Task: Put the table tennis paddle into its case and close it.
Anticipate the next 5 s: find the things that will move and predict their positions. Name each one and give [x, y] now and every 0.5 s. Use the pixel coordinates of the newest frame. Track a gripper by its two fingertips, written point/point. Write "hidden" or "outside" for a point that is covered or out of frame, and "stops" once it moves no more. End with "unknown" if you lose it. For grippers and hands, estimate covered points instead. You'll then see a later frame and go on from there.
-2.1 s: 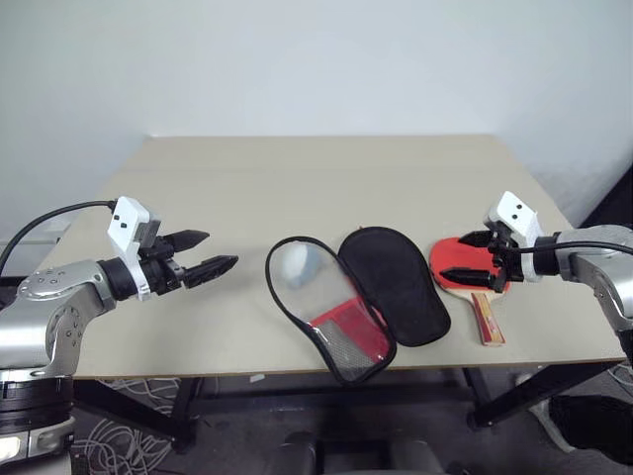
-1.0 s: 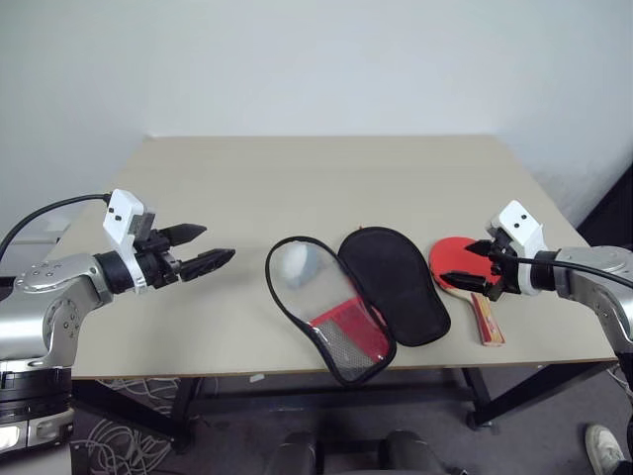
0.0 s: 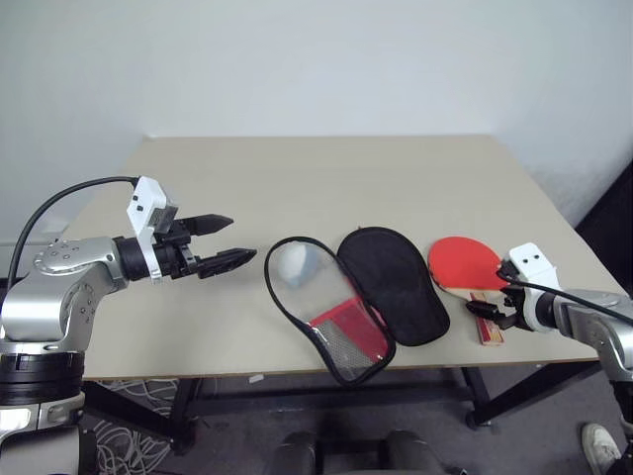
red table tennis paddle: [470, 279] [470, 277] [464, 245] [417, 250] [385, 270] [386, 273] [388, 274] stops
red and black paddle case: [356, 300] [356, 300] [356, 300] [356, 300] [356, 300] [356, 300] [356, 300] [364, 295] [386, 284] [397, 282] [397, 285]
left gripper: [234, 221]/[257, 251] [243, 230]/[262, 263] [245, 236]/[261, 272] [244, 238]/[260, 273] [243, 238]/[259, 273] [242, 240]/[259, 275] [243, 272]/[251, 288] [290, 285]/[291, 290] [357, 280]/[358, 285] [379, 296]/[389, 310] [378, 317]/[400, 340]
right gripper: [497, 289]/[466, 305] [489, 303]/[471, 308] [479, 276]/[469, 280] [437, 282]/[427, 286] [408, 302]/[398, 307] [409, 281]/[389, 300] [436, 223]/[407, 250] [455, 189]/[422, 215] [462, 176]/[426, 200] [459, 174]/[422, 196] [448, 179]/[411, 200]

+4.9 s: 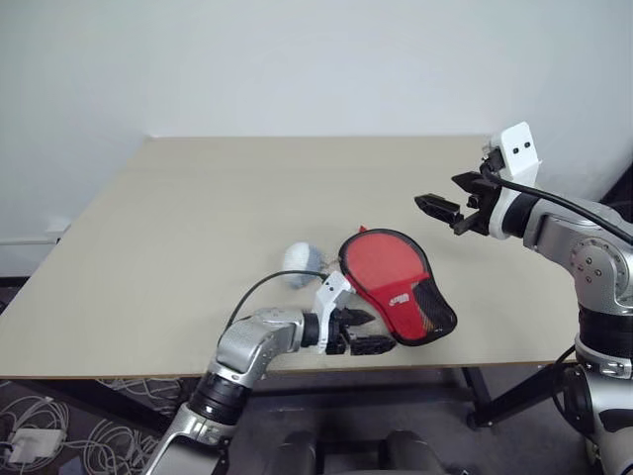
red table tennis paddle: [390, 274] [396, 275] [401, 275] [393, 278] [387, 281] [380, 302] [374, 332] stops
red and black paddle case: [396, 285] [401, 286] [407, 286] [398, 289] [390, 292] [384, 315] [376, 348] stops
left gripper: [376, 318]/[397, 343] [387, 314]/[412, 325] [415, 312]/[419, 317] [393, 314]/[396, 319] [374, 316]/[376, 321] [364, 343]/[365, 349] [349, 378]/[349, 385] [326, 365]/[339, 374] [374, 318]/[377, 324] [378, 317]/[381, 322] [382, 316]/[385, 320]
right gripper: [451, 178]/[414, 199] [436, 181]/[400, 202] [428, 190]/[393, 209] [420, 190]/[384, 208] [413, 189]/[377, 207] [402, 194]/[368, 213] [388, 203]/[355, 224] [387, 200]/[355, 221] [389, 180]/[357, 200] [354, 198]/[326, 219] [320, 215]/[294, 239]

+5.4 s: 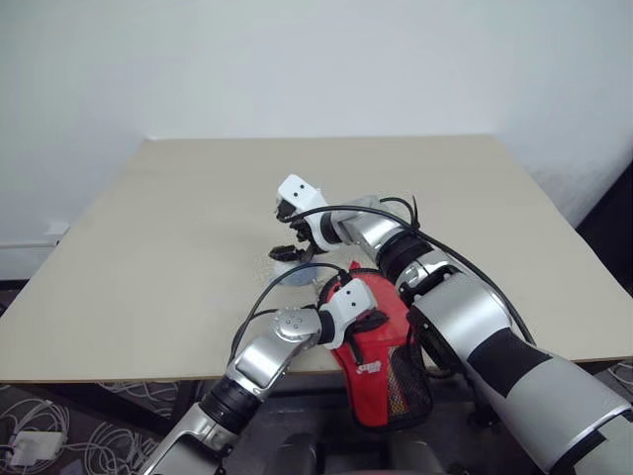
red table tennis paddle: [374, 332] [374, 332] [374, 332] [374, 332] [374, 332] [374, 332] [375, 332] [376, 332] [383, 332] [402, 338] [408, 342]
red and black paddle case: [376, 348] [376, 348] [376, 348] [376, 348] [376, 348] [376, 348] [378, 346] [379, 346] [385, 347] [400, 354] [404, 359]
blue and white plush zipper charm: [296, 269] [296, 270] [297, 271] [299, 271] [302, 267] [307, 261] [326, 238] [372, 242] [415, 248] [470, 269] [481, 270]
left gripper: [386, 315]/[388, 319] [387, 313]/[389, 317] [389, 312]/[391, 316] [390, 309]/[392, 313] [390, 306]/[392, 310] [390, 305]/[392, 309] [390, 305]/[392, 309] [391, 306]/[392, 310] [397, 307]/[399, 311] [407, 312]/[409, 316] [411, 310]/[412, 314]
right gripper: [293, 230]/[269, 254] [299, 241]/[280, 266] [303, 252]/[291, 273] [305, 259]/[301, 276] [308, 258]/[305, 273] [312, 253]/[309, 267] [329, 235]/[325, 247] [374, 237]/[370, 248] [420, 241]/[419, 248] [477, 260]/[479, 267] [487, 262]/[491, 268]

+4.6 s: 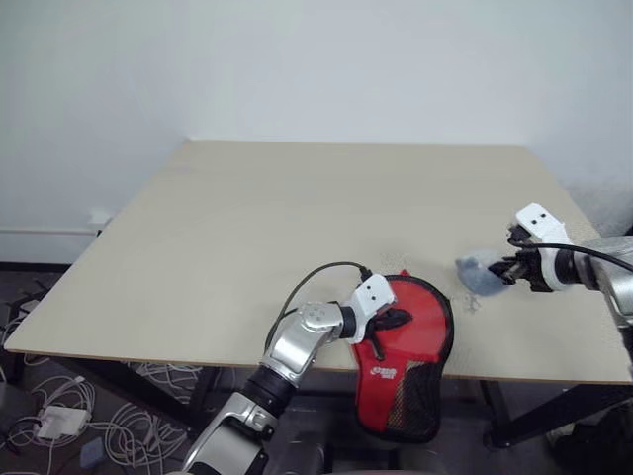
blue and white plush zipper charm: [482, 274] [481, 269] [475, 291] [482, 279] [483, 278] [483, 286] [483, 293] [482, 299] [484, 314] [485, 347] [493, 394]
right gripper: [489, 265]/[492, 271] [487, 261]/[491, 267] [497, 278]/[479, 294] [496, 237]/[477, 262] [496, 243]/[477, 265] [493, 260]/[478, 281] [490, 278]/[482, 291] [483, 289]/[481, 295] [492, 296]/[487, 310] [492, 330]/[489, 346] [500, 376]/[500, 397]

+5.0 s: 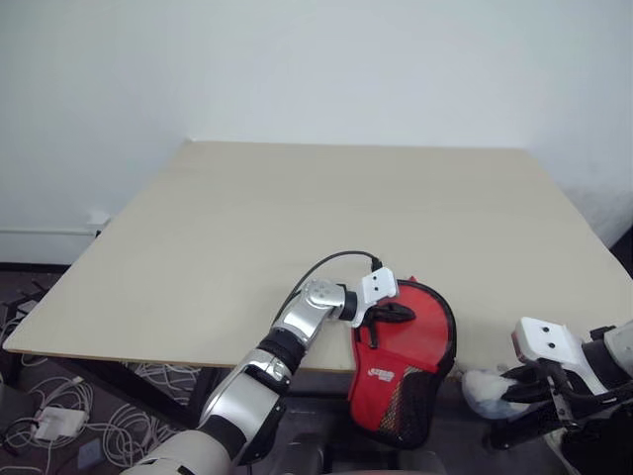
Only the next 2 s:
blue and white plush zipper charm: [493, 394] [493, 416] [463, 403] [444, 449] [433, 457]
left gripper: [415, 314]/[416, 318] [415, 313]/[416, 317] [412, 311]/[413, 315] [410, 309]/[411, 313] [406, 302]/[407, 306]
right gripper: [500, 376]/[500, 397] [501, 400]/[505, 425] [468, 384]/[471, 405] [452, 436]/[460, 462] [431, 445]/[456, 471]

